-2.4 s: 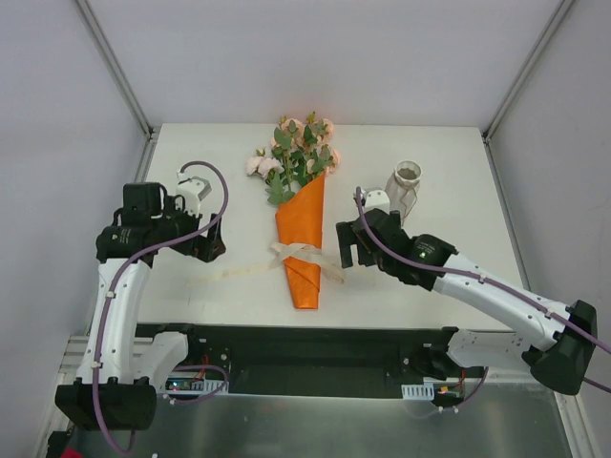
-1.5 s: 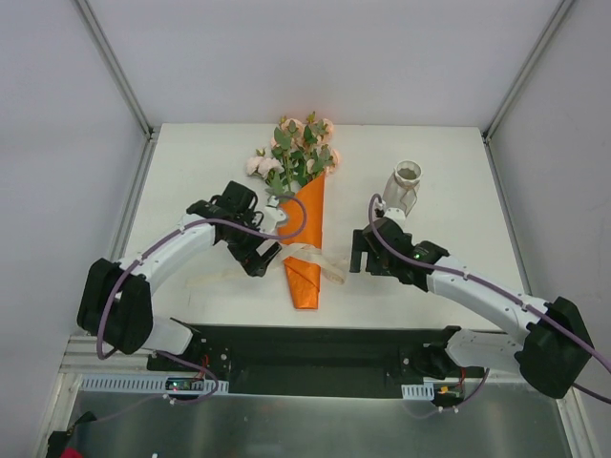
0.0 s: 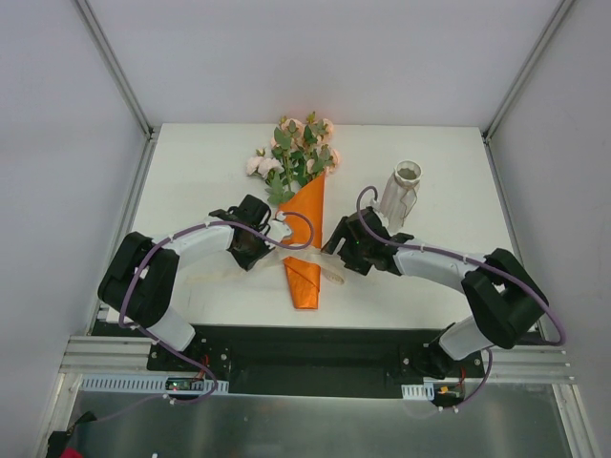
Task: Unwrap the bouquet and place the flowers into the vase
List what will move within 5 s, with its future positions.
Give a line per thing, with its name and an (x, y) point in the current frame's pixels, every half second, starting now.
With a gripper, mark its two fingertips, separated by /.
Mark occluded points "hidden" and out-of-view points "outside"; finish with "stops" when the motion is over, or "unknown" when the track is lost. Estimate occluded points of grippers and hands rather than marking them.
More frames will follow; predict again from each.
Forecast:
cream ribbon: (282, 262) (282, 262) (282, 261) (293, 254) (303, 258) stops
orange wrapping paper: (302, 240) (302, 240) (302, 240) (302, 240) (306, 241) (313, 242) (313, 242) (313, 242) (313, 242) (315, 239) (313, 235)
robot's left gripper: (249, 265)/(250, 266) (249, 265)/(250, 266) (245, 258)/(246, 259) (188, 228)/(189, 228) (130, 217)/(151, 220) (166, 222)/(200, 233) (188, 232)/(218, 245) stops
robot's right gripper: (323, 250)/(345, 264) (334, 260)/(335, 261) (354, 248)/(354, 248) (425, 243)/(426, 243) (461, 232)/(478, 249) (375, 240)/(411, 237) (314, 297)/(337, 269) (301, 317)/(314, 284) (300, 313)/(311, 281) (300, 300)/(311, 273) (289, 278)/(303, 259)

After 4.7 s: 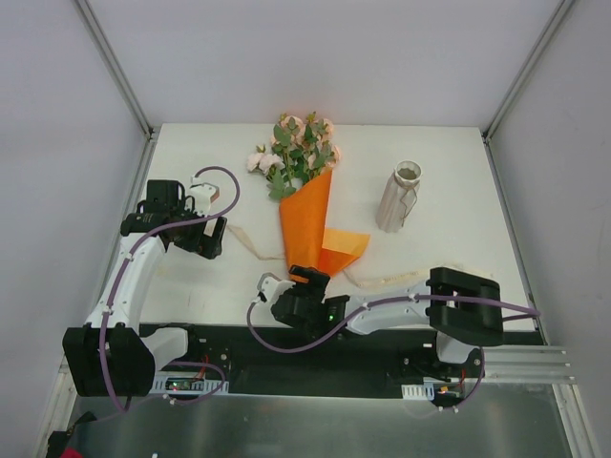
orange wrapping paper: (316, 237) (310, 233) (307, 237) (308, 237) (308, 238) (310, 238) (310, 238) (309, 238) (316, 239) (324, 242) (332, 247)
robot's left gripper: (190, 237)/(220, 250) (189, 235)/(219, 249) (189, 235)/(219, 249) (189, 234)/(220, 249) (190, 236)/(221, 250) (191, 236)/(220, 251) (191, 236)/(220, 251) (190, 235)/(220, 251) (191, 236)/(220, 251) (190, 236)/(220, 251) (208, 220)/(235, 241)
robot's right gripper: (298, 292)/(310, 268) (290, 263)/(313, 245) (305, 276)/(334, 258) (284, 301)/(300, 272) (288, 292)/(298, 263) (279, 283)/(291, 256) (280, 279)/(291, 252) (286, 280)/(296, 253) (275, 257)/(288, 237) (290, 232)/(320, 218) (331, 230)/(372, 219)

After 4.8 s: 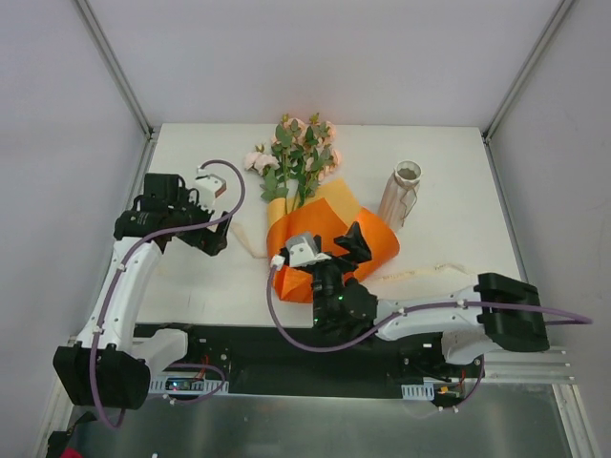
orange wrapping paper: (329, 243) (337, 255) (339, 258) (339, 258) (339, 258) (340, 254) (345, 259) (340, 257) stops
robot's left gripper: (197, 225)/(226, 243) (258, 208)/(277, 233) (299, 199)/(310, 221) (291, 210)/(300, 226) (292, 218)/(294, 222) (301, 210)/(302, 211) (297, 221)/(298, 226) (270, 235)/(276, 272) (282, 201)/(295, 223) (291, 207)/(301, 227) (293, 207)/(302, 227)
robot's right gripper: (318, 235)/(354, 223) (374, 210)/(425, 203) (414, 204)/(466, 202) (414, 204)/(466, 202) (410, 206)/(461, 202) (408, 205)/(460, 200) (413, 203)/(465, 199) (407, 211)/(458, 208) (374, 236)/(420, 229) (360, 186)/(404, 175) (397, 145)/(445, 136)

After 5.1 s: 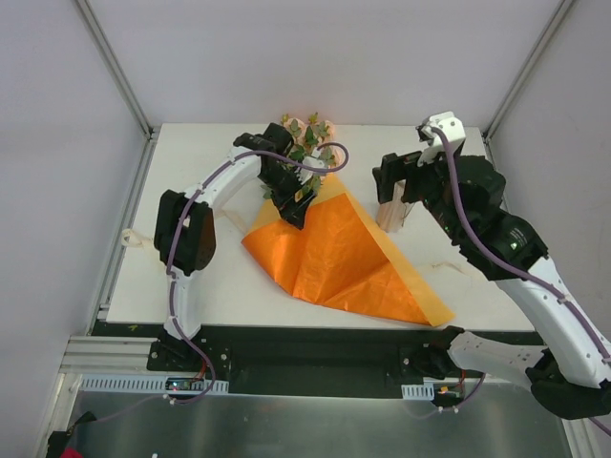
orange wrapping paper: (339, 257) (338, 256) (330, 257) (322, 259) (321, 260) (318, 277) (315, 296) (316, 300) stops
robot's left gripper: (294, 208)/(303, 227) (296, 222)/(297, 225) (291, 241)/(291, 244) (264, 273)/(262, 279) (259, 283)/(256, 292) (247, 214)/(260, 257) (233, 217)/(255, 248) (213, 231)/(243, 245) (210, 231)/(239, 244) stops
robot's right gripper: (376, 168)/(419, 155) (374, 176)/(415, 164) (382, 174)/(422, 165) (359, 185)/(396, 176) (317, 254)/(345, 237) (307, 308)/(331, 284) (318, 229)/(347, 217) (301, 215)/(321, 210) (298, 214)/(314, 211) (303, 212)/(312, 210) (301, 210)/(313, 207)

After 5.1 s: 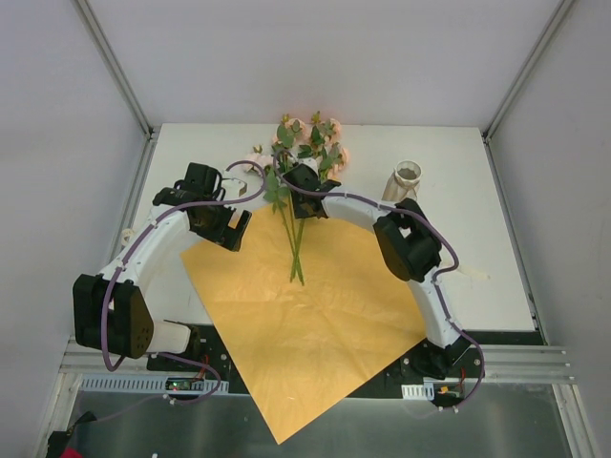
peach rose stem with bud: (318, 193) (324, 200) (322, 203) (323, 203) (324, 202) (333, 154) (385, 97) (449, 70) (446, 84) (430, 131) (427, 140)
robot's left gripper: (209, 233)/(238, 247) (209, 232)/(238, 247) (208, 233)/(237, 249) (208, 234)/(236, 250) (208, 234)/(236, 250) (206, 233)/(235, 248) (199, 218)/(230, 229) stops
robot's right gripper: (303, 212)/(313, 210) (320, 227)/(331, 224) (318, 202)/(328, 200) (320, 214)/(332, 211) (326, 214)/(327, 214) (329, 168)/(331, 168) (371, 99)/(373, 98) (450, 58)/(452, 58) (434, 87)/(436, 88) (421, 116)/(441, 119) (365, 146)/(402, 139)

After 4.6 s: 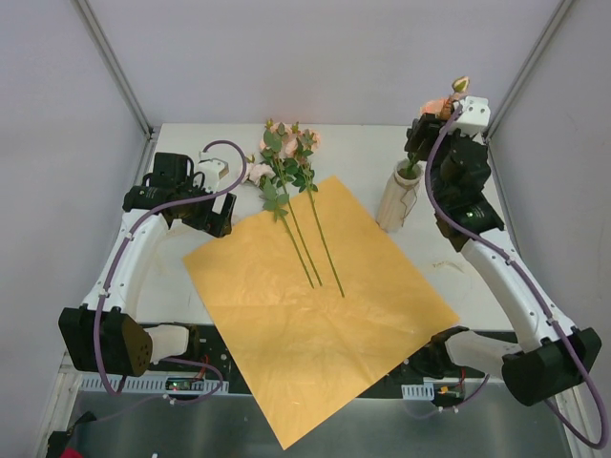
leafy peach rose stem: (313, 203) (313, 203) (313, 203) (313, 203) (313, 203) (312, 204) (314, 200) (336, 96) (388, 79) (435, 69) (436, 74)
peach rose stem with bud: (427, 145) (427, 138) (419, 136) stops
robot's right gripper: (415, 120)/(443, 124) (341, 151)/(378, 139) (302, 202)/(326, 187) (304, 206)/(319, 197) (310, 211)/(319, 207) (310, 210)/(314, 208) (315, 202)/(315, 202) (333, 100)/(333, 99) (396, 73)/(397, 73) (436, 64)/(437, 64) (431, 74)/(432, 74)

